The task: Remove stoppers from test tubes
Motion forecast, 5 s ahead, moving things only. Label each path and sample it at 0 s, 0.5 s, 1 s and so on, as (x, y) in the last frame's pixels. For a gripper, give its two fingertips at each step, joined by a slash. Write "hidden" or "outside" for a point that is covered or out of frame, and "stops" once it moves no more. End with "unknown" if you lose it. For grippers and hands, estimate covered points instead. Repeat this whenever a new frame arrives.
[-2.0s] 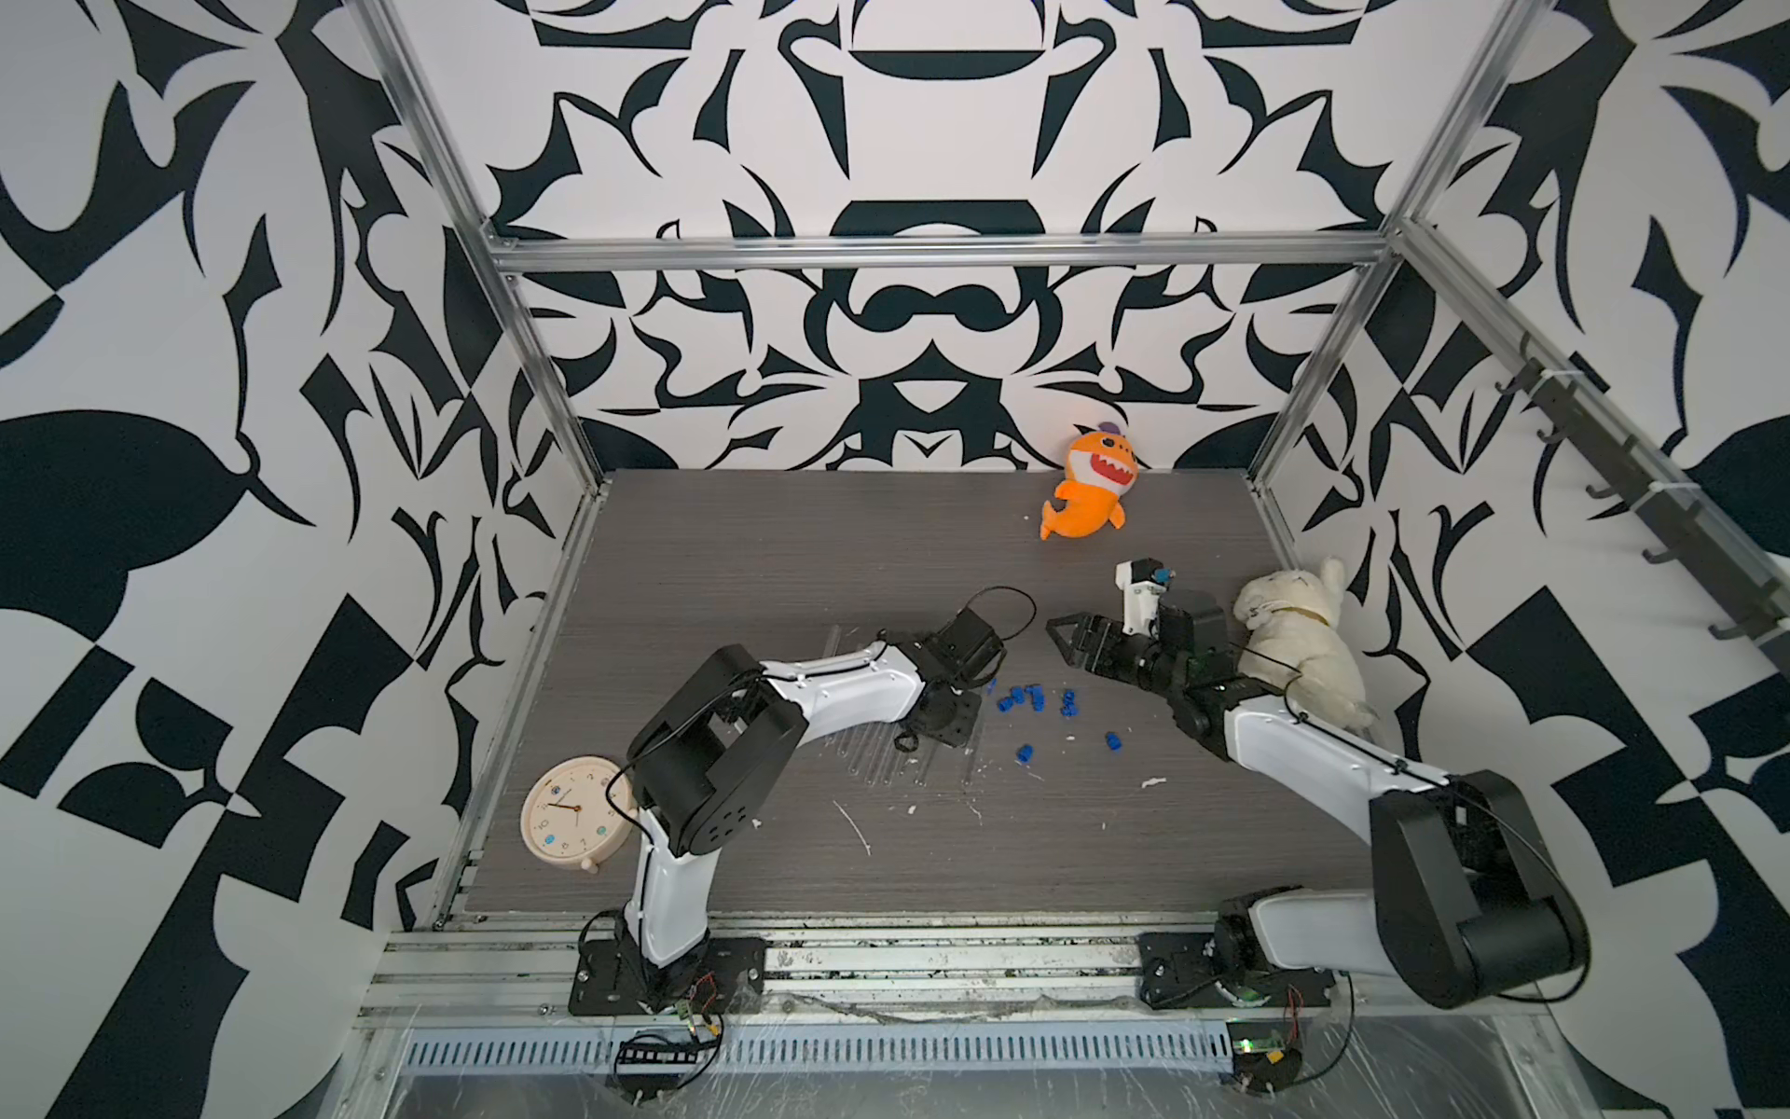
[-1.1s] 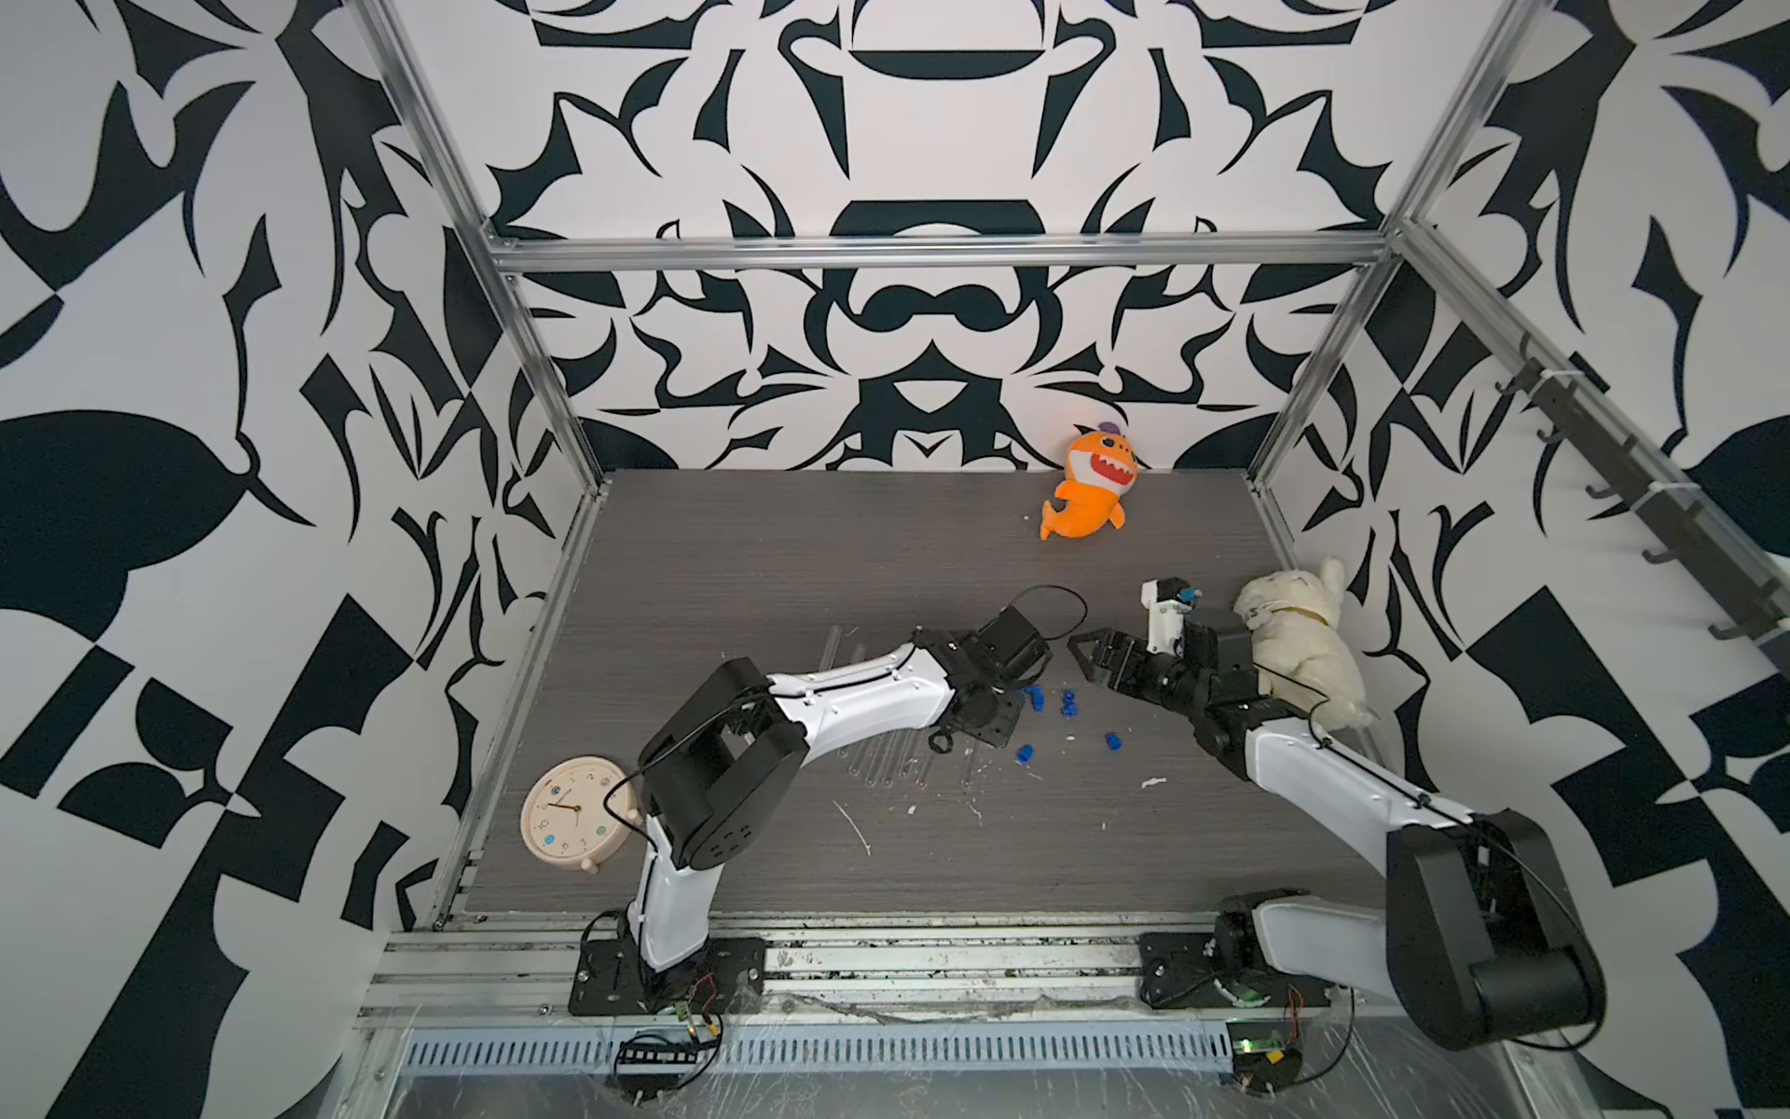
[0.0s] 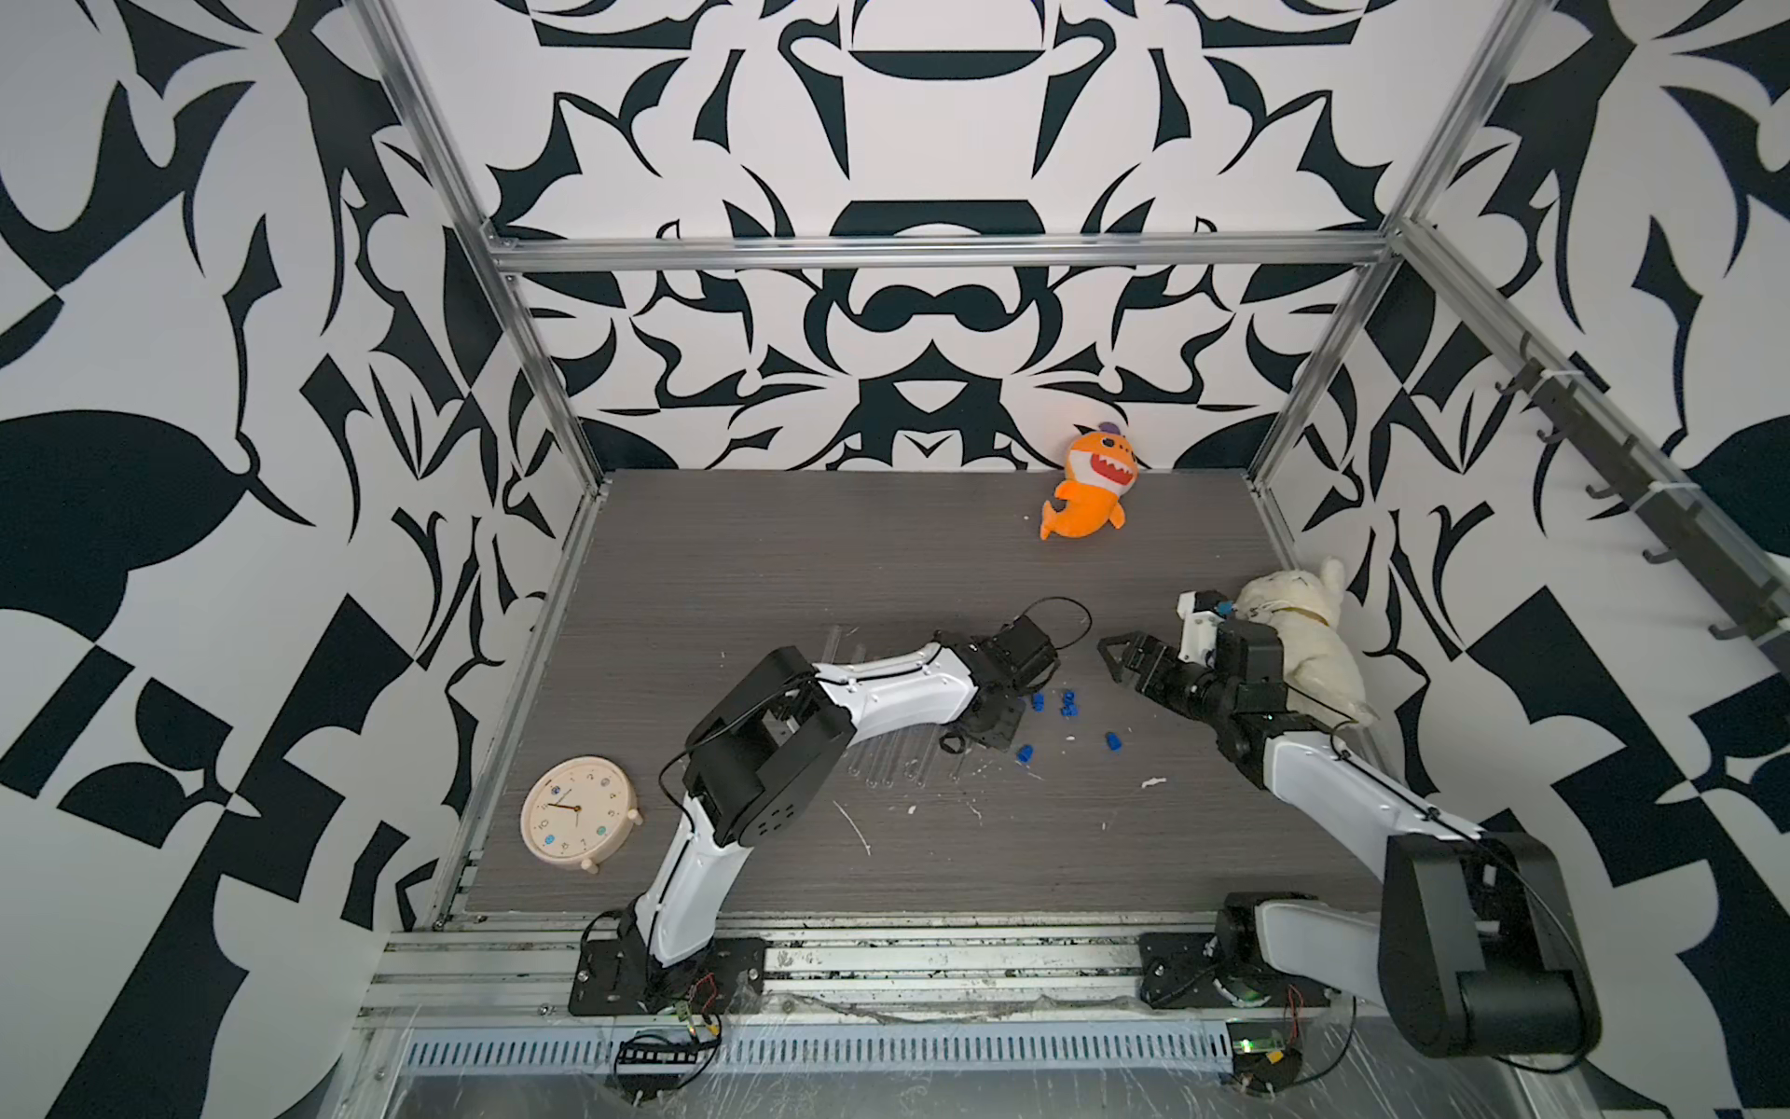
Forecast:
left gripper: (973, 733)/(984, 739) (975, 720)/(986, 726) (977, 707)/(988, 713) stops
right gripper: (1099, 643)/(1113, 677) (1083, 645)/(1100, 680) (1044, 651)/(1065, 687) (1003, 654)/(1022, 688) (998, 649)/(1012, 677) stops

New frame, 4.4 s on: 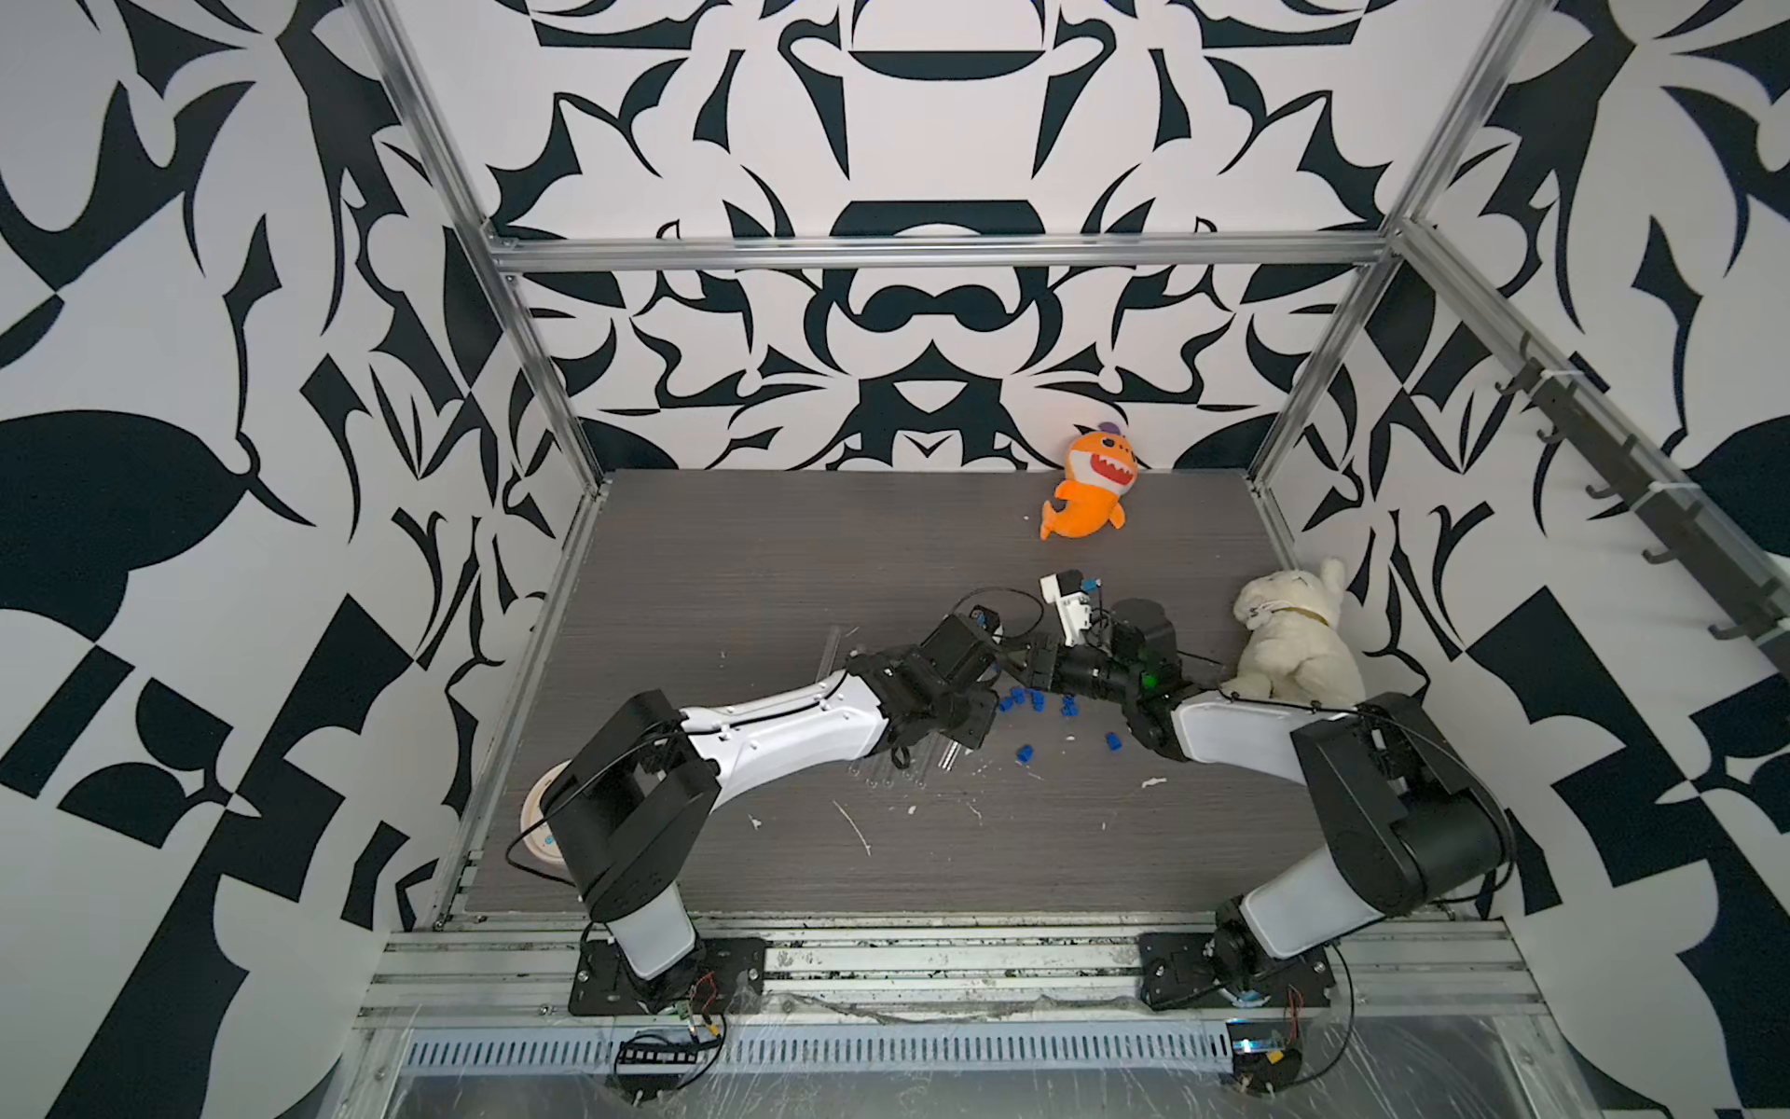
clear test tube: (973, 716) (972, 716) (971, 716) (971, 716) (971, 716) (972, 715) (972, 718) (970, 732) (966, 744) stops
left gripper: (979, 697)/(990, 702) (979, 695)/(990, 701) (979, 694)/(990, 700) (979, 694)/(990, 699) (979, 694)/(990, 699) (979, 692)/(990, 698) (978, 697)/(989, 702) (975, 712)/(986, 718) (970, 725)/(982, 731) (962, 736)/(976, 741) (959, 734)/(979, 741)
right gripper: (998, 655)/(1004, 669) (998, 655)/(1004, 669) (998, 655)/(1004, 669) (998, 655)/(1004, 669) (998, 653)/(1004, 667) (1000, 649)/(1005, 663) (1002, 634)/(1008, 647) (1015, 617)/(1021, 628) (1043, 643)/(1049, 656) (1057, 677)/(1066, 694) (1056, 672)/(1064, 690)

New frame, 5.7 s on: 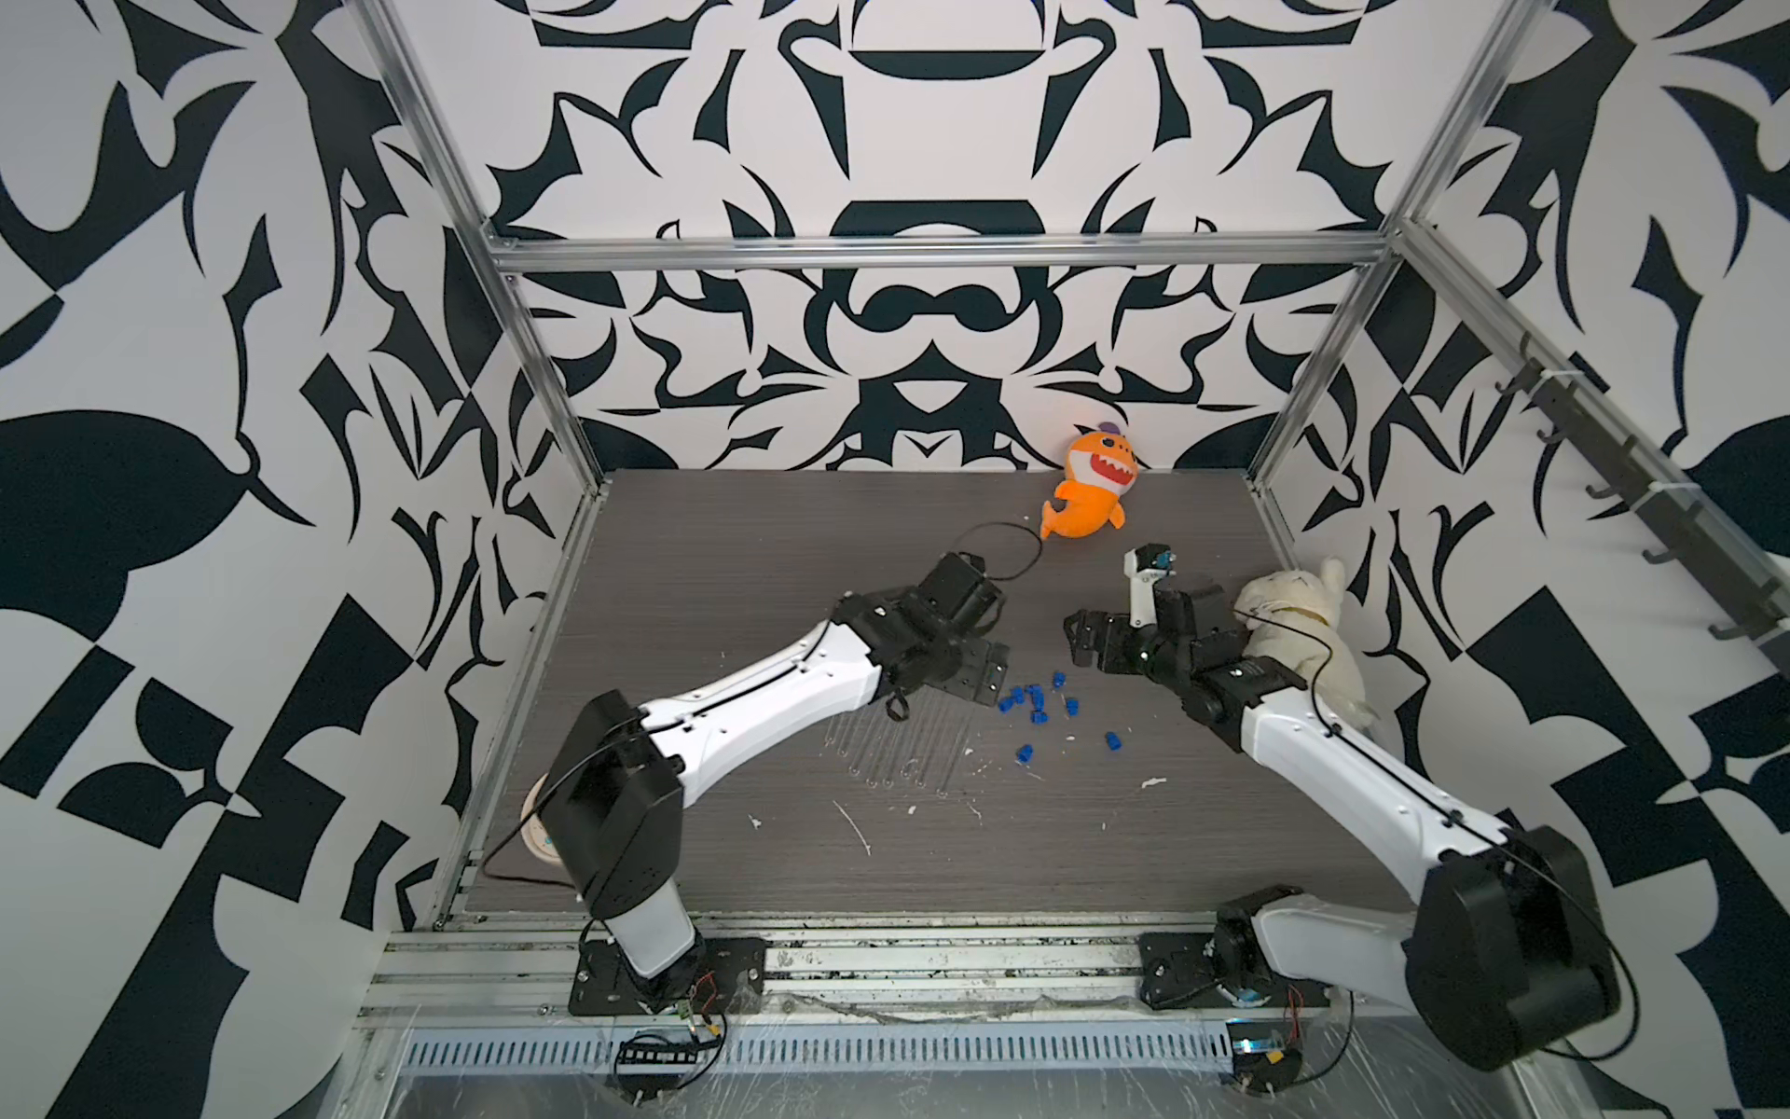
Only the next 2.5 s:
left gripper: (984, 655)/(1001, 688) (786, 614)/(841, 630) (659, 601)/(749, 600) (633, 618)/(741, 609) (612, 650)/(717, 628) (609, 657)/(713, 632)
right gripper: (1066, 618)/(1074, 660) (1098, 638)/(1105, 684) (1116, 657)/(1120, 703) stops

